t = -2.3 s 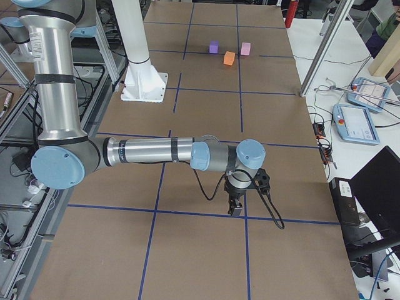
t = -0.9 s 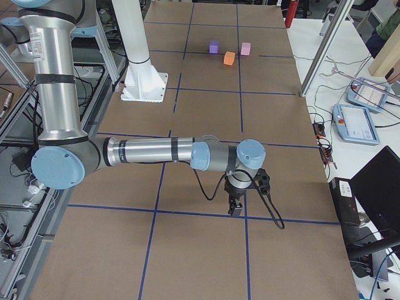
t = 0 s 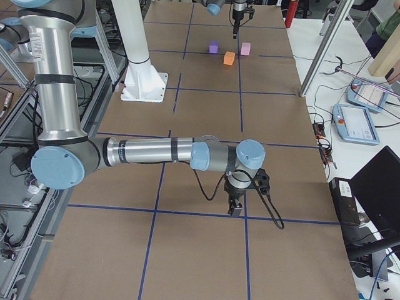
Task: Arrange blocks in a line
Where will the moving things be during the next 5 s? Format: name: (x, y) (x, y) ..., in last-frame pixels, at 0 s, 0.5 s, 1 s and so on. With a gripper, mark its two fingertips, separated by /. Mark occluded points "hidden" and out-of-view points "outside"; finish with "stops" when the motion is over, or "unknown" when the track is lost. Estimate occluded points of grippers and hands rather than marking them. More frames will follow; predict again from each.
orange block: (229, 59) (229, 59) (229, 59) (229, 59) (229, 59) (229, 59) (229, 59) (230, 57) (231, 54) (231, 46) (231, 38)
robot's left gripper: (234, 34)/(232, 40) (230, 45)/(228, 50) (228, 51)/(226, 56) (226, 53)/(224, 59) (226, 54)/(224, 60) (226, 56)/(224, 61) (227, 57)/(224, 63) (226, 59)/(224, 64) (229, 55)/(227, 59) (231, 40)/(231, 44) (227, 39)/(226, 43)

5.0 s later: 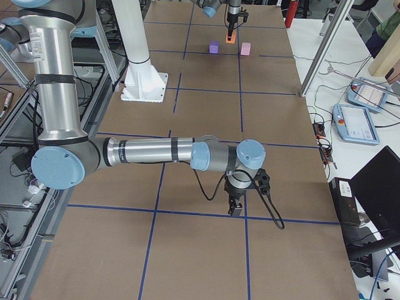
orange block: (231, 37) (231, 40) (231, 43) (232, 45) (231, 46) stops
robot's left gripper: (227, 39)/(226, 43) (226, 42)/(225, 45) (227, 44)/(227, 48) (227, 46)/(227, 50) (227, 47)/(226, 51) (227, 48)/(226, 52) (226, 49)/(226, 53) (226, 48)/(226, 53) (226, 47)/(226, 53) (225, 45)/(225, 51) (224, 41)/(224, 46)

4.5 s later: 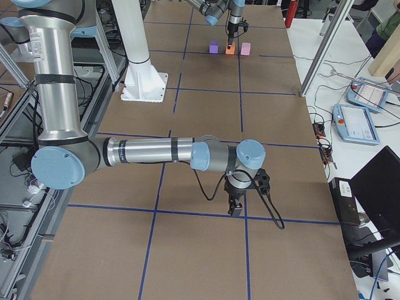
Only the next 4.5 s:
robot's left gripper: (225, 45)/(225, 51) (224, 41)/(224, 46) (230, 30)/(230, 35) (235, 15)/(233, 20) outside/(231, 5) (225, 1)/(223, 6) (223, 0)/(222, 5) outside/(222, 2) outside/(221, 1) outside

